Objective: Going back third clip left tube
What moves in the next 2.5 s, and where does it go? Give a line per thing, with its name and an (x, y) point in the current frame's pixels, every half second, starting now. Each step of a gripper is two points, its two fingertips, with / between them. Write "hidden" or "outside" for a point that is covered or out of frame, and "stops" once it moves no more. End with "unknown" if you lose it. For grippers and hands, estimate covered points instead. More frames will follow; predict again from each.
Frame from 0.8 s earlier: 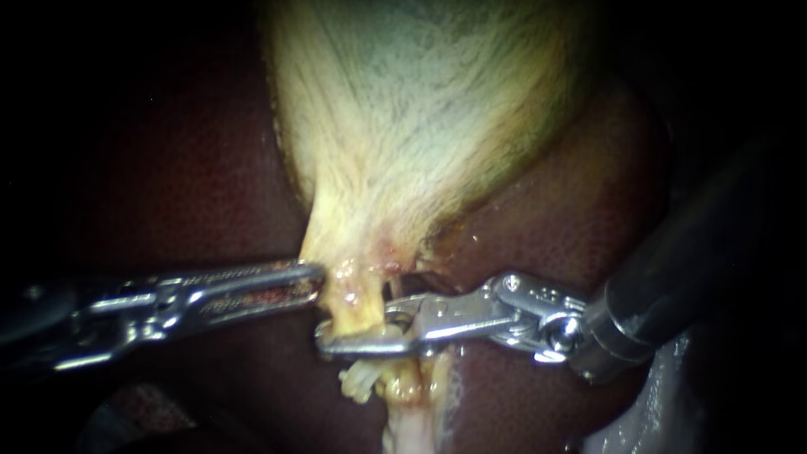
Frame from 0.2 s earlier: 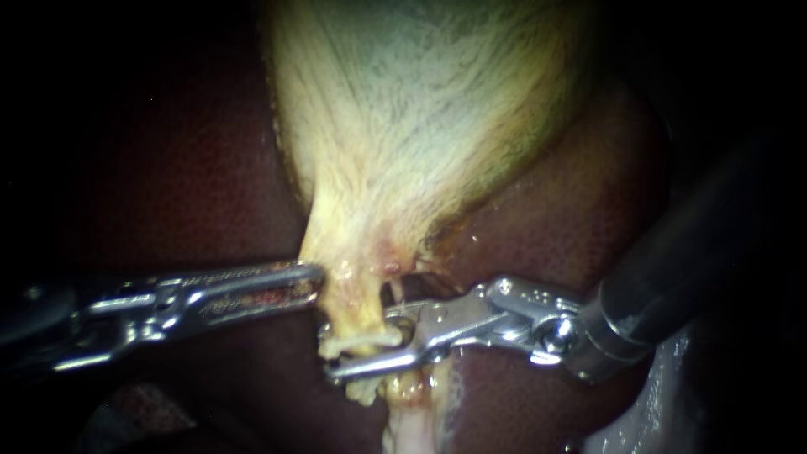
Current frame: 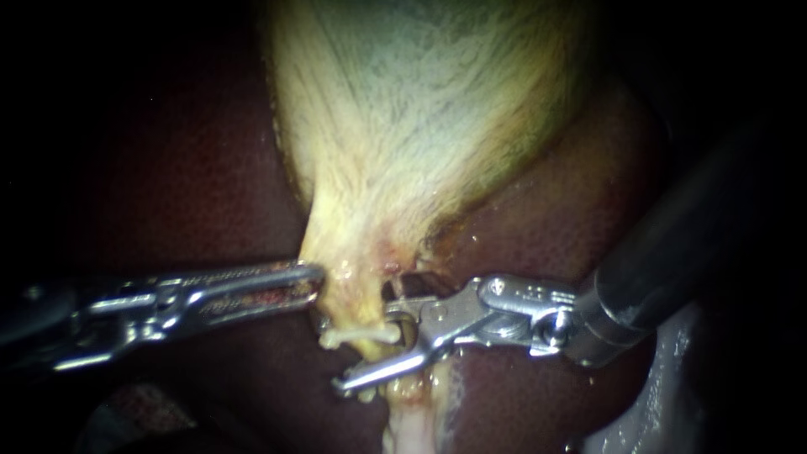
white surgical clip: (361, 335) (360, 332) (359, 331) (359, 331) (366, 328) (384, 321)
yellowish duct tube: (362, 327) (360, 326) (359, 325) (359, 325) (367, 323) (386, 317)
left gripper: (324, 271)/(319, 293) (322, 272)/(317, 293) (320, 272)/(315, 294) (320, 272)/(315, 294) (329, 274)/(324, 295) (359, 267)/(353, 287)
right gripper: (337, 386)/(323, 322) (352, 384)/(339, 316) (389, 383)/(374, 314) (448, 358)/(434, 286) (476, 326)/(465, 248) (483, 325)/(473, 247)

